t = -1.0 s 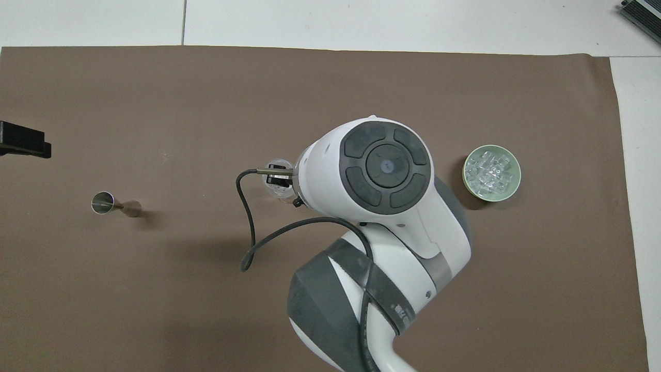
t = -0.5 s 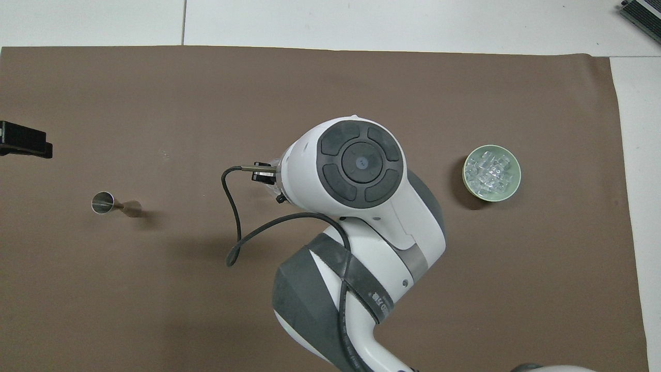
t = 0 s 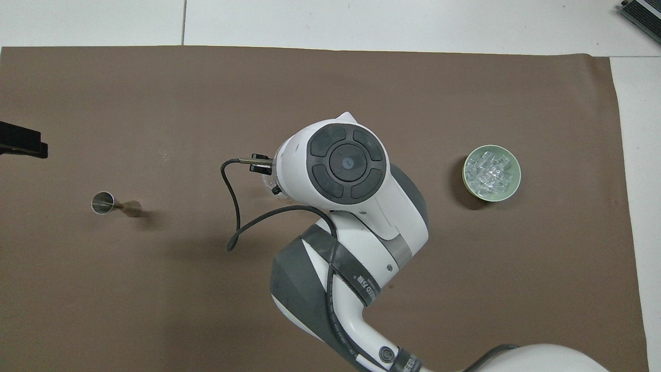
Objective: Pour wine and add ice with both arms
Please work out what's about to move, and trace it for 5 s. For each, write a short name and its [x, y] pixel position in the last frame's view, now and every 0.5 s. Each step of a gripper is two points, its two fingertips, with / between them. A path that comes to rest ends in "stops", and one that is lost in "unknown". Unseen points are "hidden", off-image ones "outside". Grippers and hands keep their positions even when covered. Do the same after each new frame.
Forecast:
robot's left gripper: [40, 150]/outside [43, 150]/outside [35, 150]/outside [36, 150]/outside [38, 150]/outside [39, 151]/outside [43, 151]/outside [50, 150]/outside stops
robot's right gripper: [291, 172]/[280, 170] [289, 168]/[278, 166] [287, 168]/[276, 166] [283, 166]/[272, 164] [286, 166]/[267, 163] [295, 165]/[255, 158] [322, 145]/[273, 137] [384, 115]/[334, 107] [460, 97]/[406, 90] [550, 93]/[496, 85] [644, 101]/[587, 95]

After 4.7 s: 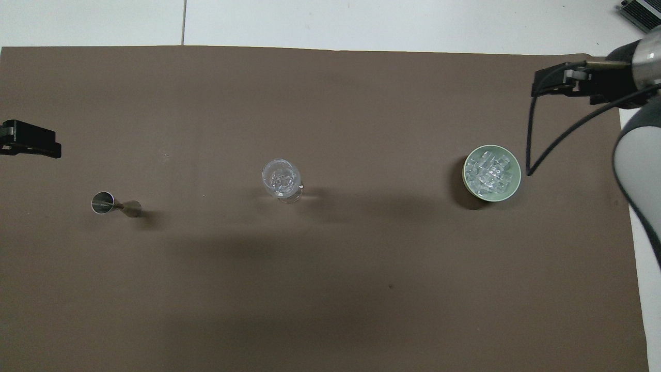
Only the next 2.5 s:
robot's right gripper: [593, 96]/[538, 89] [655, 109]/[598, 104] outside/[628, 136] outside/[616, 161] outside/[606, 160] [652, 158]/[597, 159]

